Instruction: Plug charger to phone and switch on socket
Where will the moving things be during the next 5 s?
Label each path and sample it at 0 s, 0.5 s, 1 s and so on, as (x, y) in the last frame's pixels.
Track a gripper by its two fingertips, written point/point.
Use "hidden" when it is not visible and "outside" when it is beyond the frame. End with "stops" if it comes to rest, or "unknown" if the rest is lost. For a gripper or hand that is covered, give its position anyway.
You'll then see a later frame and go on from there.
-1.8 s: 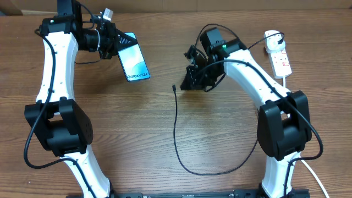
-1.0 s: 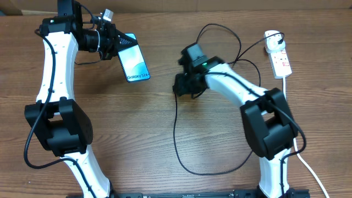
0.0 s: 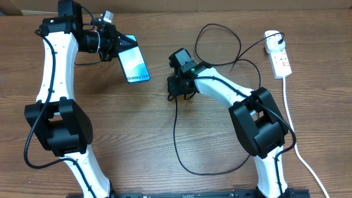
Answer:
Galaxy phone with blue screen: (133, 59) (133, 60) (133, 60) (134, 56) (135, 48) (135, 46) stops
black charger cable plug: hidden hidden (167, 90) (161, 90) (151, 90) (143, 83) (142, 78) (144, 74) (145, 73) (145, 74) (141, 77)
robot's left gripper: (136, 45)/(136, 45) (136, 46)/(136, 46) (136, 46)/(136, 46) (138, 40)/(138, 40) (140, 30)/(140, 30) stops
robot's right gripper: (172, 90)/(179, 89) (179, 91)/(179, 91) (171, 92)/(171, 92) (164, 98)/(164, 98) (155, 94)/(155, 94) (144, 87)/(144, 87) (143, 83)/(143, 83) (146, 77)/(146, 77) (147, 77)/(147, 77) (146, 78)/(146, 78) (143, 80)/(143, 80)

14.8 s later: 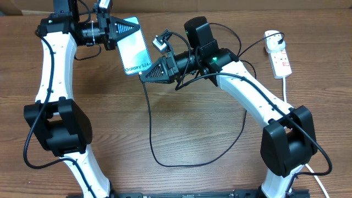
Galaxy phone with blue screen: (133, 46) (133, 46) (132, 46) (132, 46) (132, 46) (133, 47) (135, 47) (135, 47) (136, 50) (134, 57) (130, 63)
black charger cable plug: (141, 76) (141, 76) (141, 76) (140, 77) (140, 77) (140, 77) (142, 78) (142, 78) (150, 83) (173, 91) hidden
robot's left gripper: (139, 28)/(139, 28) (139, 29)/(139, 29) (138, 29)/(138, 29) (138, 29)/(138, 29) (138, 29)/(138, 29) (139, 29)/(139, 29) (141, 30)/(141, 30) (141, 30)/(141, 30) (142, 33)/(142, 33) (136, 45)/(136, 45) (131, 51)/(131, 51)
robot's right gripper: (143, 78)/(143, 78) (143, 78)/(143, 78) (143, 78)/(143, 78) (142, 79)/(142, 79) (141, 79)/(141, 79) (142, 81)/(142, 81) (143, 81)/(143, 81) (143, 81)/(143, 81) (148, 87)/(148, 87) (178, 92)/(178, 92) (180, 95)/(188, 95)

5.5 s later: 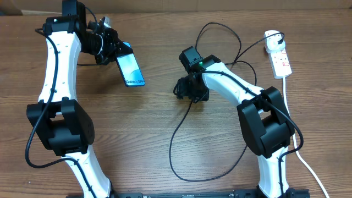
Galaxy phone with blue screen: (130, 64) (130, 65) (130, 65) (130, 66) (130, 66) (130, 67) (132, 64) (136, 52) (138, 48) stops
black charger cable plug: hidden hidden hidden hidden hidden hidden (159, 92) (157, 91) (154, 87) (148, 80) (146, 80)
robot's left gripper: (131, 52)/(131, 52) (131, 53)/(131, 53) (131, 54)/(131, 54) (131, 54)/(131, 54) (131, 55)/(131, 55) (131, 55)/(131, 55) (133, 52)/(133, 52) (141, 33)/(141, 33) (142, 31)/(142, 31) stops
robot's right gripper: (179, 96)/(196, 98) (186, 98)/(205, 95) (179, 99)/(192, 101) (183, 99)/(188, 100) (181, 95)/(184, 96) (180, 95)/(180, 95) (164, 101)/(164, 101) (159, 98)/(159, 98) (157, 94)/(157, 94) (150, 88)/(150, 88) (149, 88)/(149, 88)

